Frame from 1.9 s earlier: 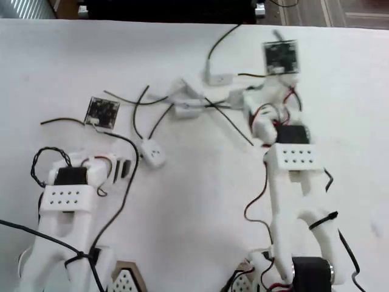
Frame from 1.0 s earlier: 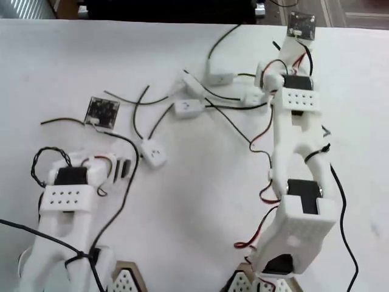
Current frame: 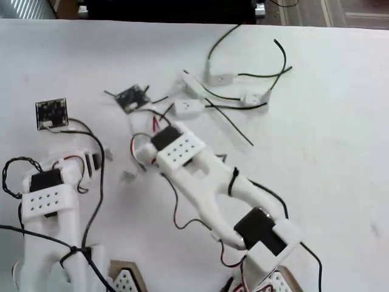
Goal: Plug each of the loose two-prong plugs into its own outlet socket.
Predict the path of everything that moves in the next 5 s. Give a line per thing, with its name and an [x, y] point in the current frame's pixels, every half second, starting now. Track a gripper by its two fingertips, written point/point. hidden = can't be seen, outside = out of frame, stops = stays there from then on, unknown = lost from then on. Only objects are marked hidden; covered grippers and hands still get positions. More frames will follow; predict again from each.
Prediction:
white outlet socket with black cord: hidden hidden hidden hidden [176, 159] [204, 147] [202, 147] [200, 158] stops
left gripper: [101, 159]/[89, 160] [101, 159]/[89, 160] [101, 159]/[89, 160] [101, 159]/[89, 160] [101, 159]/[89, 160] [101, 159]/[89, 160] [101, 159]/[89, 160] [101, 159]/[89, 160] [98, 159]/[87, 160] [87, 157]/[76, 158] [85, 157]/[74, 159]
right gripper: [139, 158]/[151, 147] [140, 159]/[155, 148] [146, 162]/[161, 152] [153, 166]/[167, 157] [168, 163]/[182, 155] [197, 150]/[211, 144] [194, 150]/[210, 144] [190, 155]/[207, 154] [174, 160]/[192, 157] [129, 165]/[144, 159] [124, 172]/[139, 166]

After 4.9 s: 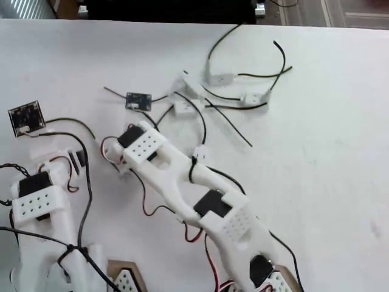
white two-prong plug with black cord: [131, 169] [137, 168] [143, 167] [195, 165] [236, 171] [231, 172] [230, 170] stops
right gripper: [122, 173]/[138, 166] [130, 169]/[143, 164] [137, 164]/[148, 162] [189, 162]/[200, 158] [230, 167]/[242, 162] [229, 178]/[239, 172] [230, 182]/[241, 173] [230, 179]/[239, 170] stops

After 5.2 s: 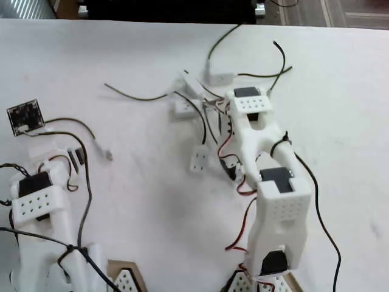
white two-prong plug with black cord: [231, 168] [227, 155] [199, 149] [186, 150] [194, 146] [226, 133] [256, 122] [257, 122] [257, 123] [254, 123] [194, 147]
white outlet socket with black cord: [199, 159] [199, 159] [199, 159] hidden hidden [199, 159] [199, 159] [199, 159] [187, 156] [181, 158] [181, 159]
left gripper: [84, 155]/[73, 157] [111, 147]/[100, 148] [148, 136]/[137, 137] [175, 140]/[163, 140] [180, 146]/[168, 145] [180, 144]/[168, 142] [197, 158]/[185, 151] [210, 169]/[198, 159] [191, 164]/[186, 153] [179, 151]/[171, 137] [124, 141]/[111, 137]
right gripper: [230, 177]/[239, 169] [222, 157]/[233, 152] [194, 154]/[205, 149] [180, 157]/[191, 150] [187, 150]/[199, 144] [219, 130]/[230, 128] [249, 117]/[261, 120] [250, 116]/[262, 120] [250, 117]/[262, 121] [247, 117]/[259, 121] [187, 147]/[198, 142]

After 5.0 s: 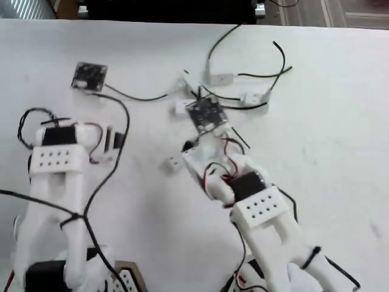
white two-prong plug with black cord: [194, 147] [174, 156] [172, 159] [174, 164] [175, 163] [185, 146] [200, 122] [208, 126] [214, 136] [216, 140] [216, 140]
white outlet socket with black cord: [181, 159] [181, 159] [180, 159] [182, 161] [184, 160] [193, 144] [207, 121] [215, 123] [221, 132] [223, 135] [223, 135]
left gripper: [124, 141]/[111, 137] [120, 147]/[108, 146] [121, 148]/[109, 147] [121, 148]/[109, 147] [121, 149]/[109, 148] [121, 149]/[109, 148] [121, 149]/[109, 148] [134, 146]/[122, 143] [151, 143]/[139, 136] [171, 135]/[162, 123] [190, 128]/[184, 112]
right gripper: [187, 147]/[198, 142] [170, 159]/[179, 151] [168, 161]/[177, 154] [169, 165]/[179, 158] [170, 165]/[180, 157] [179, 148]/[190, 141] [194, 125]/[206, 118] [211, 124]/[224, 119] [229, 128]/[242, 126] [249, 133]/[264, 132] [258, 135]/[274, 135]

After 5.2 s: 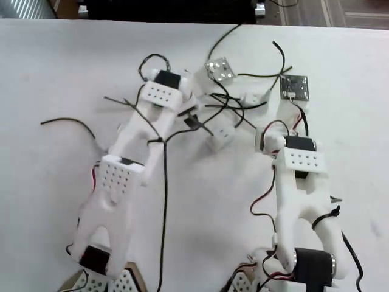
white two-prong plug with black cord: [216, 140] [216, 140] [216, 140] [216, 140] [216, 140] [215, 141] [209, 146] [194, 159] [191, 157] stops
white outlet socket with black cord: [223, 135] [223, 135] [223, 135] [223, 135] [223, 135] [221, 134] [215, 136] [199, 145] [192, 140] stops
white outlet socket with black cord: [189, 108] [189, 108] [189, 108] [188, 110] [183, 114] [163, 117] [146, 140] [142, 173] [144, 181] [148, 184] [139, 187]
left gripper: [196, 127]/[191, 109] [196, 126]/[190, 108] [195, 124]/[189, 107] [193, 124]/[186, 107] [184, 125]/[180, 109] [166, 127]/[161, 111] [148, 149]/[142, 132] [141, 181]/[137, 163] [147, 190]/[142, 171] [151, 207]/[145, 186] [147, 209]/[136, 189]

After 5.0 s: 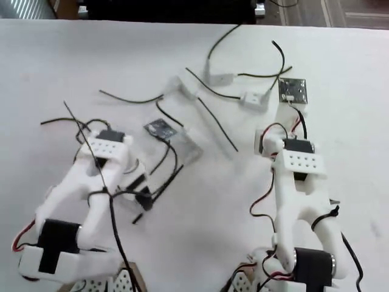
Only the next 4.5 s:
white outlet socket with black cord: [139, 187] [129, 187] [124, 187] [127, 184] [137, 175] [148, 170] [148, 176] stops
left gripper: [147, 209]/[136, 189] [136, 196]/[123, 175] [132, 193]/[118, 172] [138, 195]/[126, 178] [146, 185]/[137, 173] [157, 183]/[148, 170] [148, 183]/[137, 166] [116, 172]/[103, 161] [85, 174]/[70, 172] [70, 176]/[57, 178]
right gripper: [258, 137]/[274, 137] [258, 137]/[274, 137] [258, 137]/[274, 137] [258, 137]/[274, 137] [258, 137]/[274, 137] [258, 137]/[274, 137] [257, 137]/[273, 137] [232, 141]/[247, 138] [169, 151]/[183, 143] [103, 162]/[114, 150]

